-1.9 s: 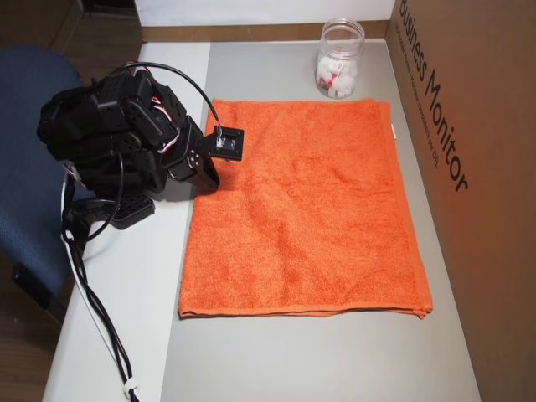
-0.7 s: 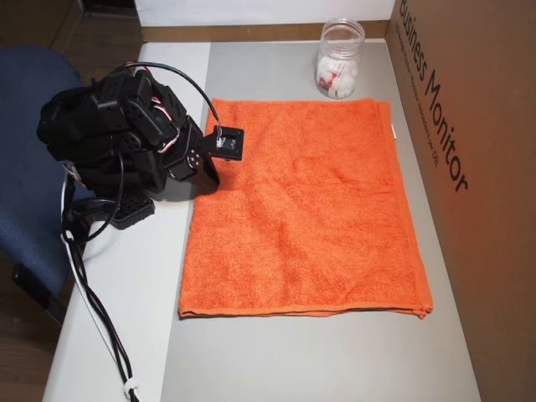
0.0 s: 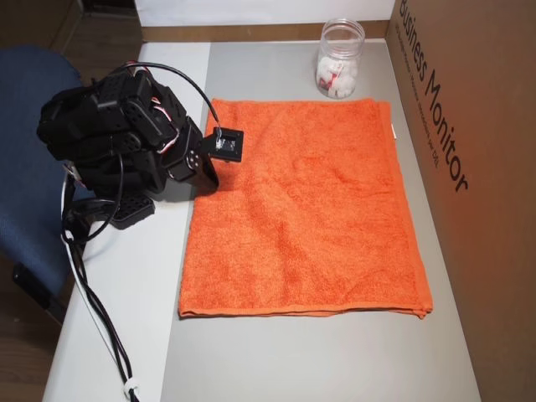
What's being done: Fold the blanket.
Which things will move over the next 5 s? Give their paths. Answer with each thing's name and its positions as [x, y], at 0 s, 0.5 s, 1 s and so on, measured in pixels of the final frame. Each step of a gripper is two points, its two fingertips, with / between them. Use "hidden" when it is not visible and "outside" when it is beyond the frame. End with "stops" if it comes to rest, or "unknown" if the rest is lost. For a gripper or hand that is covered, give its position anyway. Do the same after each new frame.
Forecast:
black robot gripper: [213, 192]/[217, 186] [214, 176]/[219, 170] [224, 159]/[228, 153] [219, 179]/[224, 173] [184, 217]/[191, 213] [168, 242]/[161, 244] [167, 279]/[149, 286] [178, 296]/[158, 305] [190, 300]/[170, 308] [194, 302]/[174, 310] [193, 299]/[175, 308]

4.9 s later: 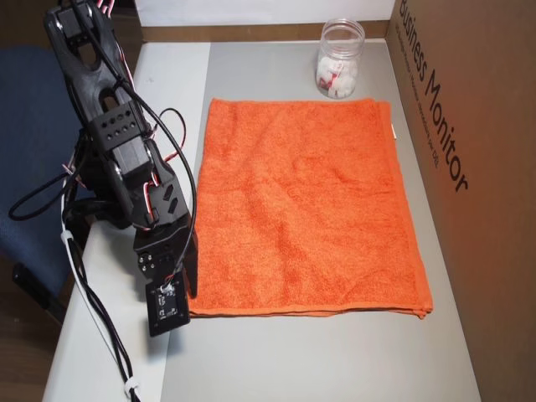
orange towel: [302, 211] [302, 211] [302, 211] [306, 211] [312, 212] [319, 213] [329, 210] [336, 203] [337, 190] [338, 179] [341, 173]
black robot gripper: [193, 297]/[175, 307] [193, 304]/[177, 312] [196, 309]/[183, 314] [208, 296]/[197, 299] [226, 270]/[215, 273] [244, 245]/[233, 248] [277, 188]/[271, 198] [319, 126]/[317, 140] [343, 77]/[344, 90] [354, 57]/[355, 68] [364, 54]/[366, 62]

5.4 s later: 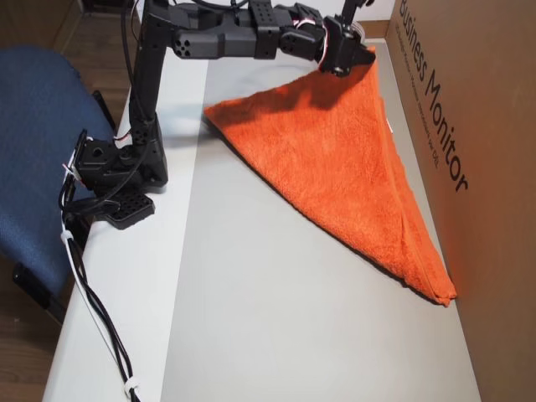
orange towel: [344, 170] [344, 179] stops
black robot gripper: [374, 53]/[374, 59] [362, 85]/[363, 90] [353, 100]/[355, 105] [357, 109]/[346, 96] [346, 100]/[338, 86] [345, 84]/[333, 67] [337, 69]/[322, 53] [312, 66]/[298, 54] [272, 96]/[269, 75] [239, 122]/[244, 100] [219, 130]/[229, 111]

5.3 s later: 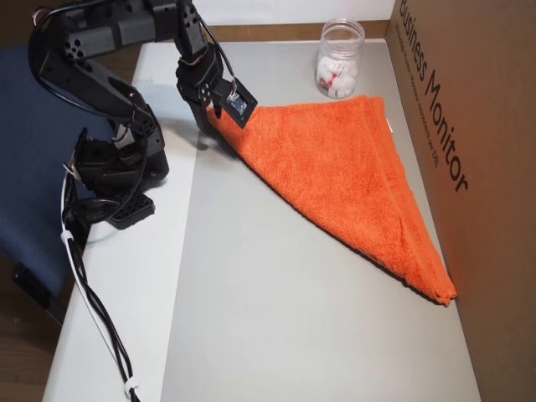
black robot gripper: [207, 135]/[219, 117] [210, 140]/[221, 123] [209, 139]/[220, 123] [208, 129]/[221, 118] [207, 117]/[223, 113] [205, 105]/[225, 107] [204, 108]/[222, 106] [202, 113]/[218, 106] [201, 119]/[215, 107] [200, 125]/[213, 111] [199, 130]/[211, 115]

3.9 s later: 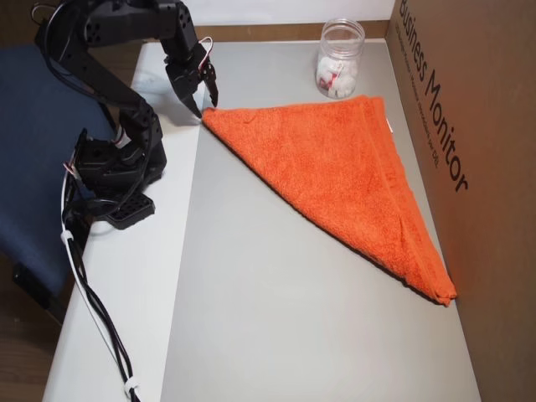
orange towel: [344, 181] [344, 181] [344, 181] [338, 179] [327, 175] [317, 171] [306, 165] [301, 158] [300, 157] [303, 158] [309, 162]
black robot gripper: [201, 118]/[215, 106] [200, 124]/[213, 110] [199, 129]/[212, 114] [197, 121]/[208, 107] [194, 104]/[203, 94] [190, 87]/[199, 80] [193, 62]/[201, 56] [211, 35]/[216, 28] [227, 43]/[231, 33] [246, 51]/[248, 43] [280, 55]/[281, 47]

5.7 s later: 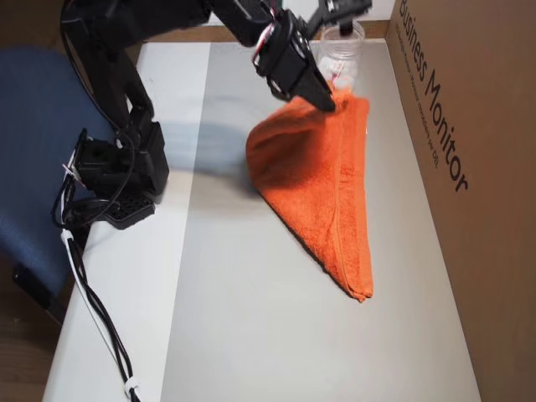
orange towel: [317, 183] [324, 197] [330, 209] [331, 213] [336, 224] stops
black robot gripper: [332, 111]/[334, 104] [358, 175]/[361, 168] [363, 282]/[368, 275] [368, 310]/[373, 301] [374, 338]/[379, 323] [377, 363]/[381, 322] [390, 312]/[392, 278] [373, 226]/[377, 218] [347, 160]/[351, 153] [308, 129]/[311, 123] [281, 126]/[284, 120]

